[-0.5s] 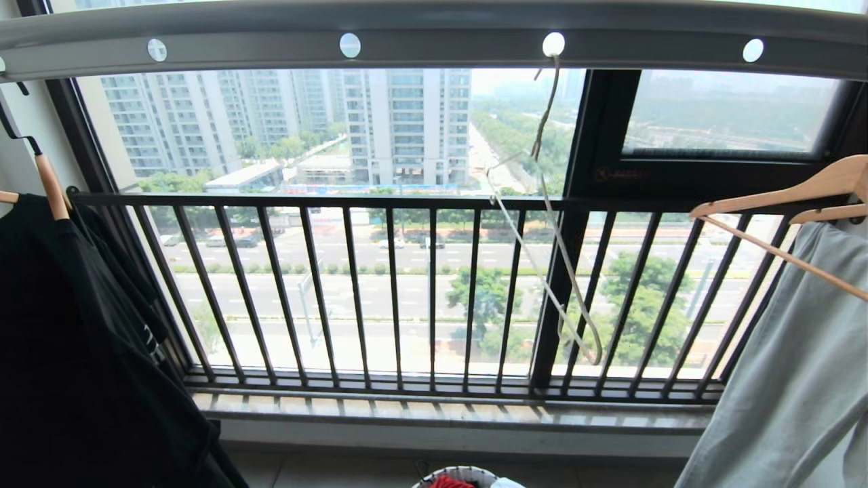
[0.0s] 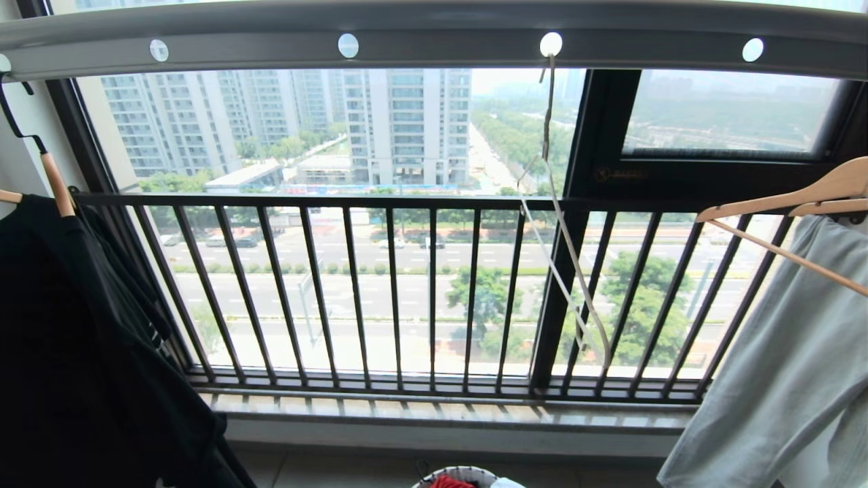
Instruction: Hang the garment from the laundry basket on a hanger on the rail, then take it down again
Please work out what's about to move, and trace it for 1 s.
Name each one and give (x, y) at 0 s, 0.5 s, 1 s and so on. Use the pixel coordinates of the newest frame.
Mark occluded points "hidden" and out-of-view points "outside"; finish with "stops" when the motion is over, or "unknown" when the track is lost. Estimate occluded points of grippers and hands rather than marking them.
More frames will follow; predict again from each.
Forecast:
white wire hanger: (560, 237) (517, 214) (517, 214)

